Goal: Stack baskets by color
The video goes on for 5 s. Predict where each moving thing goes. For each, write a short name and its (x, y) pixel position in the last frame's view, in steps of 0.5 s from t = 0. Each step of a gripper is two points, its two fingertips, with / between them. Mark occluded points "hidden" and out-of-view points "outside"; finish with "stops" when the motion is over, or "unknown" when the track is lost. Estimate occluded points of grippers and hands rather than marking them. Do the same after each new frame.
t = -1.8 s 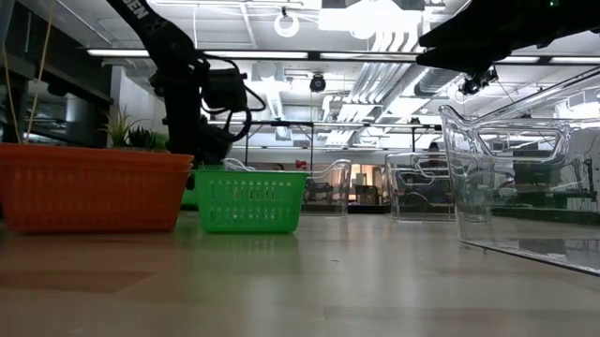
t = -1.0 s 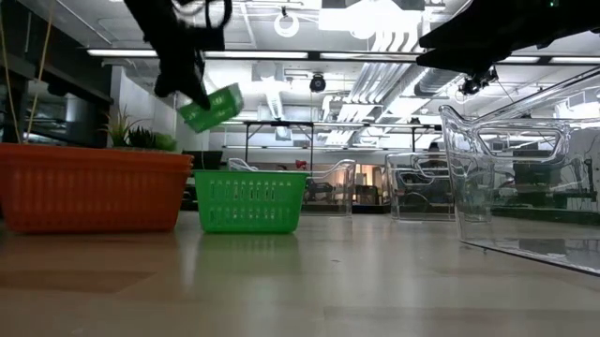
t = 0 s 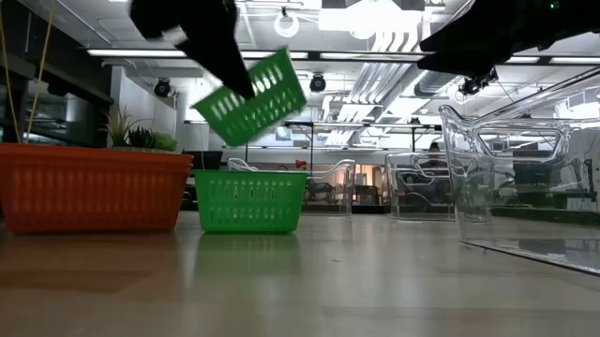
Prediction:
green plastic basket: (253, 99) (242, 123) (233, 144) (236, 160) (239, 185) (239, 195) stops
robot's left gripper: (257, 102)/(257, 102) (249, 138)/(249, 138) (238, 147)/(238, 147) (239, 147)/(238, 149) (246, 117)/(241, 125) (246, 43)/(247, 43) (232, 14)/(230, 2) (221, 24)/(220, 13) (220, 32)/(222, 23) stops
robot's right gripper: (418, 47)/(416, 63) (420, 55)/(418, 70) (420, 56)/(418, 70) (420, 65)/(420, 77) (420, 65)/(420, 77) (420, 65)/(420, 79) (420, 62)/(420, 76) (419, 58)/(419, 73) (416, 38)/(415, 59) outside/(422, 18) outside

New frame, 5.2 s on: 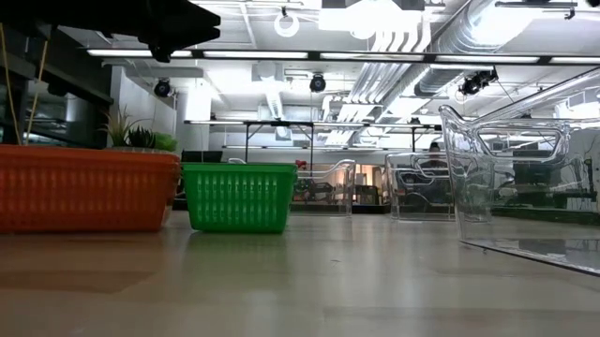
green plastic basket: (239, 195) (239, 195) (239, 195) (239, 195) (239, 195) (239, 195) (239, 195) (239, 195) (239, 195) (267, 195) (283, 195)
green plastic basket: (239, 200) (239, 200) (239, 200) (239, 200) (239, 200) (239, 200) (239, 200) (239, 200) (239, 200) (267, 200) (283, 200)
green plastic basket: hidden hidden hidden hidden hidden hidden hidden hidden (259, 115) (277, 131) (294, 135)
robot's right gripper: outside outside outside outside outside outside outside (352, 13)/(352, 13) (289, 108)/(289, 108) (301, 125)/(301, 125) (297, 115)/(297, 115)

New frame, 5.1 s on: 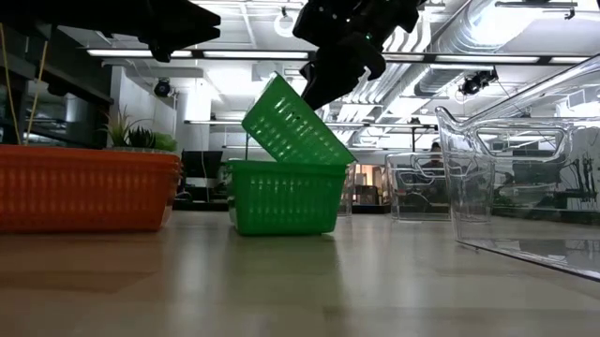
green plastic basket: (285, 195) (317, 196) (336, 196) (353, 196) stops
green plastic basket: (285, 200) (317, 201) (336, 201) (353, 201) stops
green plastic basket: (297, 134) (324, 139) (329, 130) (354, 145) (355, 153) (354, 183) (353, 189) stops
robot's right gripper: (297, 115)/(297, 115) (305, 129)/(304, 129) (307, 121)/(306, 121) (327, 137)/(326, 138) (333, 145)/(330, 145) (357, 128)/(344, 132) (443, 109)/(431, 118) (424, 40)/(412, 58) (415, 27)/(405, 43) (479, 52)/(459, 78) (556, 124)/(527, 144)

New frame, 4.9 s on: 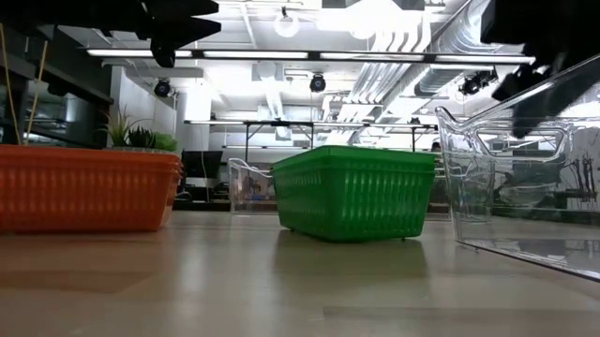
clear plastic bin: (532, 176) (536, 176) (558, 146) (522, 31) (458, 42) (422, 83) (431, 116) (440, 145) (446, 161) (444, 166) (442, 169)
robot's right gripper: (542, 117)/(515, 136) (592, 165)/(557, 179) outside/(598, 165) outside (430, 35)/(430, 35) (429, 61)/(429, 61) (433, 94)/(433, 94) (437, 119)/(437, 119) (445, 146)/(445, 146) (442, 149)/(442, 149) (429, 104)/(431, 111)

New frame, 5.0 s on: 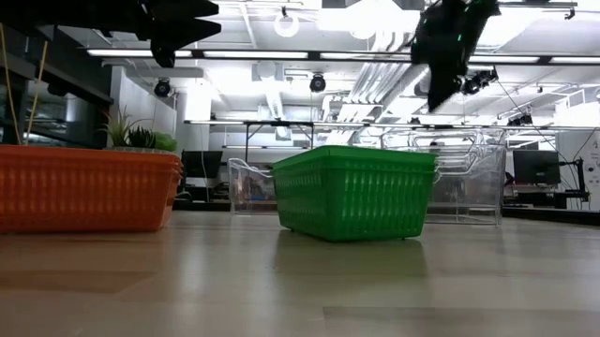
clear plastic bin: (292, 188) (292, 188) (292, 188) (292, 188) (292, 188) (292, 188) (292, 188) (289, 171) (288, 133) (296, 72) (301, 65)
robot's left gripper: (222, 27)/(220, 12) (221, 30)/(220, 16) (222, 38)/(222, 25) (223, 44)/(224, 31) (268, 88)/(274, 87) (278, 154)/(282, 156) (269, 180)/(273, 183) (266, 189)/(267, 190) (277, 113)/(277, 113) (305, 47)/(305, 47) (311, 39)/(311, 39)
robot's right gripper: (429, 104)/(431, 111) (409, 34)/(401, 52) (410, 51)/(404, 66) (402, 38)/(397, 53) (402, 37)/(397, 53) (403, 42)/(399, 57) (405, 47)/(400, 62) (406, 51)/(401, 65) (406, 19)/(401, 36) (459, 111)/(472, 114) (494, 154)/(495, 154)

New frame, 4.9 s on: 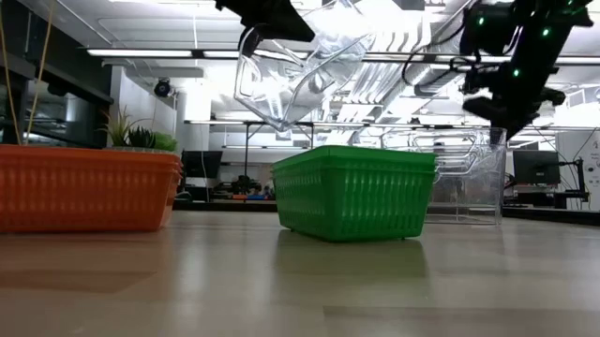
clear plastic bin: (442, 169) (425, 169) (383, 169) (375, 169) (359, 169) (339, 169) (319, 170) (300, 170) (284, 170) stops
clear plastic bin: (442, 185) (425, 185) (383, 185) (375, 185) (359, 185) (339, 185) (319, 185) (300, 185) (284, 184) stops
clear plastic bin: (302, 66) (299, 65) (291, 60) (322, 52) (330, 70) (330, 96) (318, 115) (298, 131) (283, 144) (284, 150) (284, 160)
robot's left gripper: (310, 39)/(310, 39) (307, 37)/(307, 37) (303, 31)/(303, 31) outside (369, 34)/(369, 34) (375, 68)/(375, 68) (348, 93)/(348, 93) (308, 121)/(308, 121) (294, 131)/(294, 131) (291, 131)/(295, 132) (309, 81)/(320, 81)
robot's right gripper: (494, 146)/(495, 146) (463, 173)/(463, 173) (416, 175)/(416, 175) (452, 163)/(452, 163) (476, 155)/(476, 155) stops

